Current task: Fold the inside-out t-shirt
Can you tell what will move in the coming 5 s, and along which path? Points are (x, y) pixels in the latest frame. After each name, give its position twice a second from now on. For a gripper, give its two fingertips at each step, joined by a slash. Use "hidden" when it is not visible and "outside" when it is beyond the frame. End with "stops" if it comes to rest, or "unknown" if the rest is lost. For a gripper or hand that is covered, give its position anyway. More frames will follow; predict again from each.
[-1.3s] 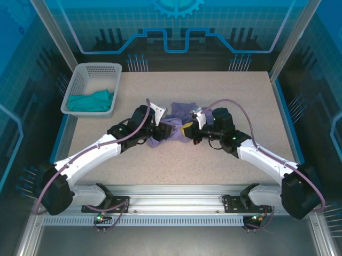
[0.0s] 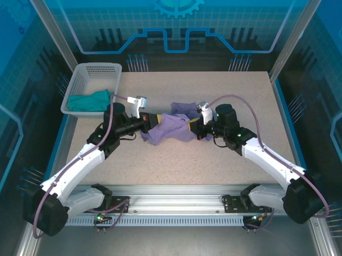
robot's left gripper: (160, 116)/(161, 116) (151, 120)/(151, 120) (146, 123)/(156, 124) (155, 133)/(166, 135) (151, 136)/(163, 139) (155, 139)/(166, 142) (167, 144)/(175, 148) (170, 146)/(178, 151) (174, 145)/(175, 145) (158, 119)/(158, 119) (163, 124)/(163, 124)
robot's right gripper: (189, 123)/(189, 123) (186, 124)/(186, 123) (183, 130)/(183, 130) (184, 147)/(184, 147) (181, 151)/(187, 146) (180, 147)/(181, 147) (181, 144)/(181, 144) (183, 143)/(183, 143) (184, 143)/(184, 143) (191, 131)/(191, 131) (189, 128)/(192, 127)

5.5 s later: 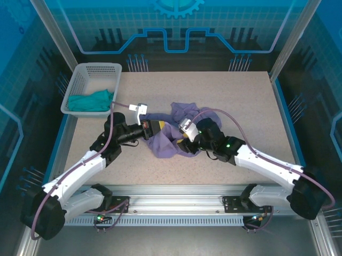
robot's left gripper: (164, 123)/(164, 123) (160, 121)/(160, 121) (150, 123)/(153, 123) (148, 135)/(156, 137) (157, 140)/(159, 141) (169, 134)/(169, 134) (171, 135)/(171, 136) (172, 137)/(172, 137) (171, 136)/(171, 137) (162, 133)/(167, 139) (161, 132)/(167, 139)
robot's right gripper: (179, 141)/(184, 135) (180, 136)/(180, 136) (175, 128)/(175, 128) (170, 126)/(170, 126) (175, 124)/(175, 124) (190, 129)/(190, 129) (185, 136)/(187, 130) (175, 138)/(176, 131) (175, 134)/(175, 134) (167, 134)/(168, 134) (172, 134)/(172, 134)

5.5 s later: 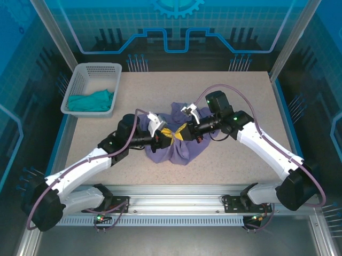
robot's left gripper: (174, 135)/(175, 138) (174, 134)/(174, 134) (174, 134)/(174, 134) (167, 130)/(167, 130) (163, 130)/(163, 130) (167, 133)/(167, 133) (166, 132)/(166, 132) (165, 124)/(166, 124) (166, 134)/(166, 134) (162, 129)/(162, 129) (162, 131)/(163, 131)
robot's right gripper: (176, 135)/(176, 135) (188, 141)/(193, 136) (183, 143)/(188, 136) (183, 142)/(183, 142) (181, 139)/(181, 139) (187, 137)/(191, 133) (179, 142)/(179, 141) (181, 127)/(181, 126) (181, 126)/(183, 123) (183, 134)/(187, 127) (175, 133)/(181, 129)

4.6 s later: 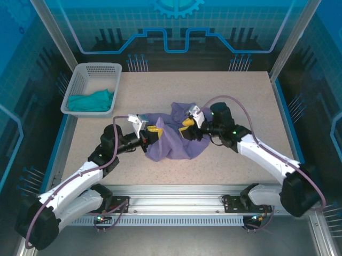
robot's left gripper: (162, 130)/(162, 130) (162, 131)/(162, 131) (160, 128)/(161, 128) (164, 129)/(164, 129) (154, 147)/(157, 147) (148, 145)/(157, 145) (157, 140)/(164, 143) (158, 142)/(162, 144) (162, 137)/(162, 137) stops
robot's right gripper: (180, 130)/(184, 124) (173, 135)/(178, 132) (181, 120)/(181, 120) (191, 131)/(191, 131) (180, 157)/(181, 156) (189, 147)/(195, 144) (186, 150)/(192, 148) (186, 149)/(192, 147) (184, 146)/(191, 143) (181, 146)/(186, 145) (183, 144)/(184, 144)

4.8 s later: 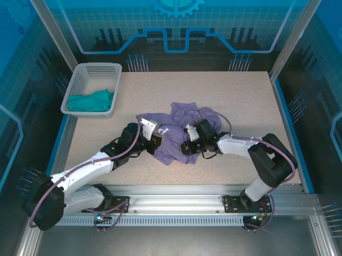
robot's left gripper: (162, 138)/(162, 138) (160, 135)/(160, 135) (156, 137)/(156, 137) (158, 146)/(158, 146) (158, 146)/(158, 146) (158, 146)/(158, 146) (158, 146)/(158, 146) (157, 142)/(157, 142) (163, 142)/(163, 142) (166, 144)/(166, 144) (163, 142)/(163, 142)
robot's right gripper: (181, 150)/(183, 149) (190, 125)/(190, 125) (191, 129)/(191, 129) (185, 139)/(189, 137) (185, 140)/(189, 136) (186, 140)/(187, 138) (186, 133)/(186, 133) (191, 129)/(191, 129) (186, 132)/(186, 132) (185, 126)/(185, 126) (195, 124)/(195, 124)

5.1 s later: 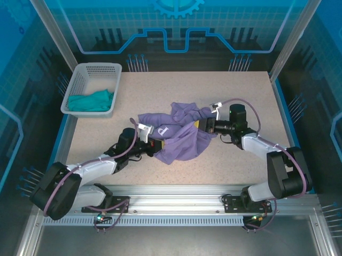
robot's left gripper: (163, 143)/(164, 143) (166, 146)/(166, 146) (168, 150)/(168, 150) (168, 150)/(168, 150) (155, 142)/(161, 144) (175, 140)/(179, 141) (182, 145)/(186, 145) (186, 143)/(187, 143) (184, 142)/(184, 142) (179, 146)/(182, 146) (177, 146)/(180, 146)
robot's right gripper: (194, 124)/(195, 124) (189, 137)/(192, 136) (188, 148)/(192, 146) (184, 151)/(188, 150) (184, 146)/(184, 146) (184, 144)/(184, 144) (186, 145)/(186, 145) (188, 144)/(188, 144) (189, 144)/(189, 144) (193, 148)/(196, 147) (187, 143)/(192, 142)

